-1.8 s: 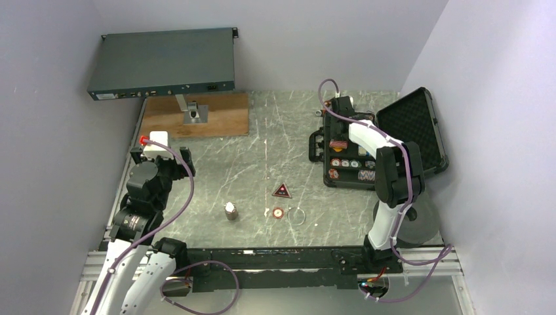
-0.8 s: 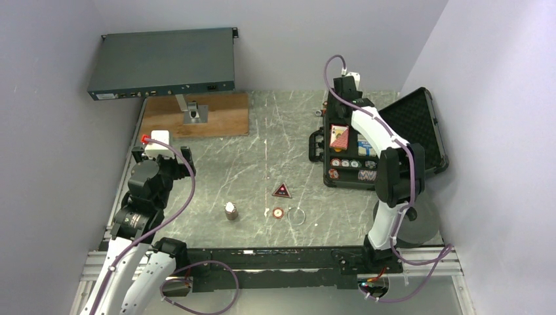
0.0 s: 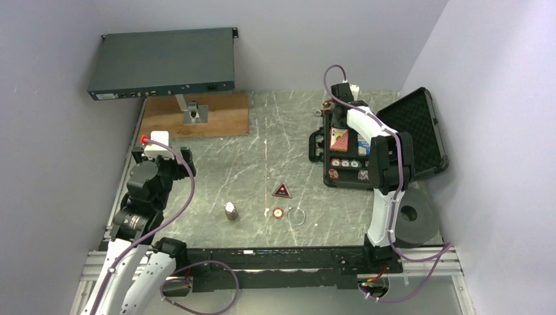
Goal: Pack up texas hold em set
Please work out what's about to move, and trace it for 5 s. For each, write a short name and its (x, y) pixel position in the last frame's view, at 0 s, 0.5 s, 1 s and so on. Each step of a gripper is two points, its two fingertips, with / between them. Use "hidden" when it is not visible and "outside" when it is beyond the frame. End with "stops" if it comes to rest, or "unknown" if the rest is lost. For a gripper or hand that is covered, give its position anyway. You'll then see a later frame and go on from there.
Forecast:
robot's right gripper: (339, 126)/(345, 127) (338, 129)/(344, 130) (334, 128)/(346, 130) (337, 125)/(345, 126) (335, 135)/(341, 136) (335, 135)/(341, 136) (332, 142)/(338, 143) (330, 142)/(337, 143) (309, 142)/(322, 141) (288, 155)/(311, 148) (278, 168)/(299, 157)

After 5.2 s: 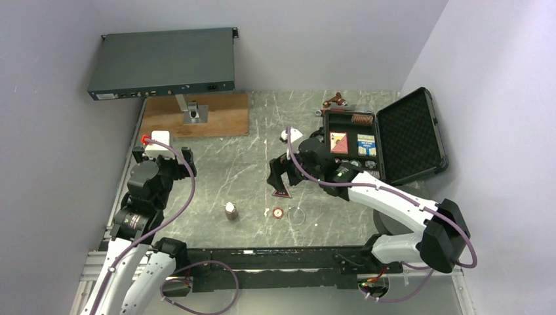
robot's right gripper: (267, 181)/(286, 167) (255, 208)/(270, 192) (273, 211)/(292, 200) (284, 218)/(306, 210) (287, 220)/(308, 215) (287, 220)/(306, 215) (286, 219)/(305, 214) (286, 218)/(301, 213) (278, 209)/(294, 204) (264, 191)/(279, 185) (281, 156)/(297, 153)

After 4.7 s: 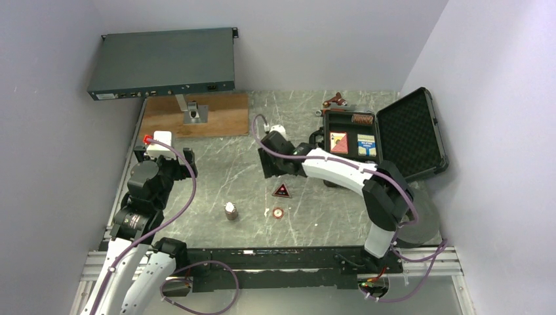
clear round dealer button: hidden hidden (341, 139) (360, 142) (362, 142) (363, 143) (364, 144) (365, 144) (365, 144) (365, 144) hidden
robot's left gripper: (163, 151)/(193, 153) (164, 151)/(194, 153) (165, 151)/(195, 153) (165, 151)/(195, 153) (166, 151)/(195, 153) (166, 151)/(196, 153) (167, 151)/(196, 153) (167, 151)/(196, 153) (167, 151)/(196, 153) (158, 163)/(187, 157) (122, 206)/(144, 184)
robot's right gripper: (268, 172)/(283, 167) (299, 147)/(314, 146) (337, 134)/(353, 137) (358, 139)/(372, 144) (361, 140)/(376, 146) (360, 140)/(375, 146) (361, 139)/(381, 148) (360, 139)/(379, 147) (357, 138)/(377, 146) (326, 127)/(348, 131) (319, 136)/(341, 139)

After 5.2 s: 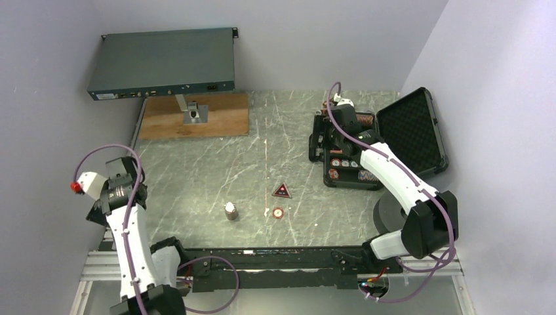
robot's left gripper: (118, 225)/(131, 198) (135, 249)/(129, 223) (129, 249)/(119, 225) (123, 247)/(113, 224) (125, 251)/(114, 230) (121, 250)/(111, 231) (126, 247)/(119, 234) (127, 243)/(121, 226) (128, 226)/(127, 207) (130, 204)/(136, 186) (150, 181)/(162, 168)
robot's right gripper: (313, 140)/(335, 142) (305, 148)/(327, 148) (300, 153)/(321, 152) (298, 155)/(319, 153) (293, 161)/(314, 157) (293, 165)/(315, 160) (294, 165)/(316, 160) (296, 165)/(318, 160) (298, 164)/(321, 159) (298, 161)/(320, 157) (297, 157)/(320, 154)

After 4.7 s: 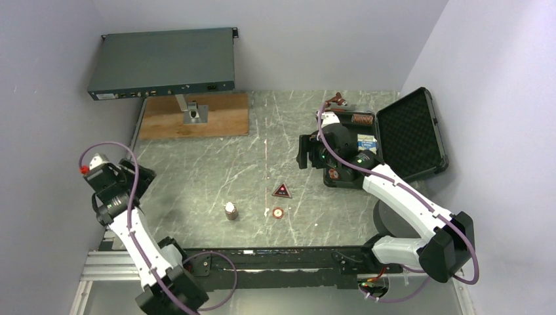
robot's left gripper: (141, 187)/(152, 172) (167, 174)/(182, 165) (199, 159)/(215, 156) (244, 154)/(260, 154) (290, 150)/(306, 153) (321, 160)/(337, 162) (335, 165)/(350, 166) (337, 170)/(353, 170) (340, 168)/(356, 167) (342, 166)/(363, 165) (334, 162)/(354, 161)
robot's right gripper: (298, 158)/(320, 155) (300, 153)/(324, 151) (305, 139)/(331, 139) (342, 116)/(371, 125) (365, 116)/(392, 129) (370, 117)/(396, 131) (369, 118)/(396, 132) (368, 119)/(395, 132) stops

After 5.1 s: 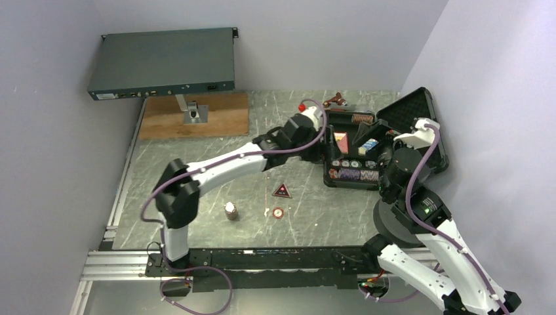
robot's left gripper: (321, 156)/(342, 156) (245, 139)/(268, 140) (193, 153)/(219, 154) (190, 156)/(215, 159) stops
robot's right gripper: (362, 122)/(389, 134) (341, 144)/(357, 149) (320, 163)/(332, 164) (323, 167)/(333, 166) (327, 168)/(335, 167) (328, 171)/(336, 170) (330, 171)/(336, 171) (336, 172)/(342, 171) (341, 169)/(351, 169) (329, 163)/(346, 163) (294, 178)/(313, 174)

